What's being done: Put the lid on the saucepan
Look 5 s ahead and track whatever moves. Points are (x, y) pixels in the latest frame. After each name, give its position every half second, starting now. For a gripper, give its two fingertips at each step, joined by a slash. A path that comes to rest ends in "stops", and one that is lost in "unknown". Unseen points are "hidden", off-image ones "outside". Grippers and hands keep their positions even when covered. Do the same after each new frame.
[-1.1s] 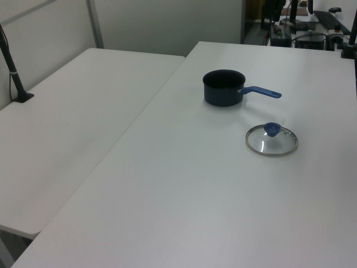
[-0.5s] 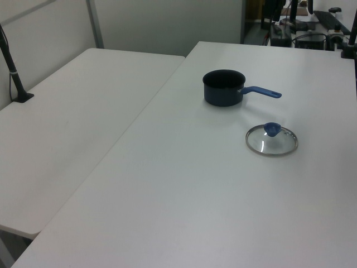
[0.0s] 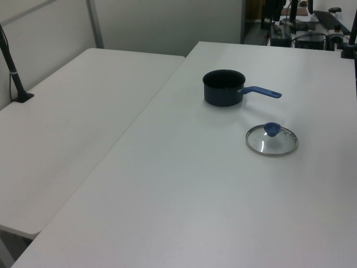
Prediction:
glass lid with blue knob: (272, 139) (272, 139) (272, 139) (272, 139) (272, 139) (273, 140) (275, 134) (273, 107) (258, 71) (240, 61) (228, 70)
gripper: (276, 21)/(267, 30) (285, 39)/(286, 48) (295, 92)/(296, 105) (276, 120)/(275, 135) (271, 124)/(269, 137) (270, 128)/(270, 139) (274, 124)/(274, 135) (271, 97)/(271, 107) (259, 57)/(256, 66) (245, 47)/(236, 54) (232, 58)/(221, 65)

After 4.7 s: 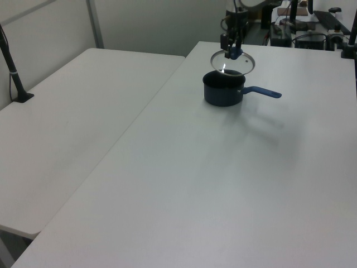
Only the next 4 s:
glass lid with blue knob: (233, 63) (224, 76) (223, 78) (222, 78) (223, 77) stops
gripper: (237, 51)/(228, 58) (229, 66)/(218, 72) (227, 68)/(216, 74) (226, 67)/(214, 73) (227, 66)/(215, 72) (230, 67)/(218, 73) (240, 46)/(223, 55) (262, 30)/(244, 38) (272, 32)/(260, 42)

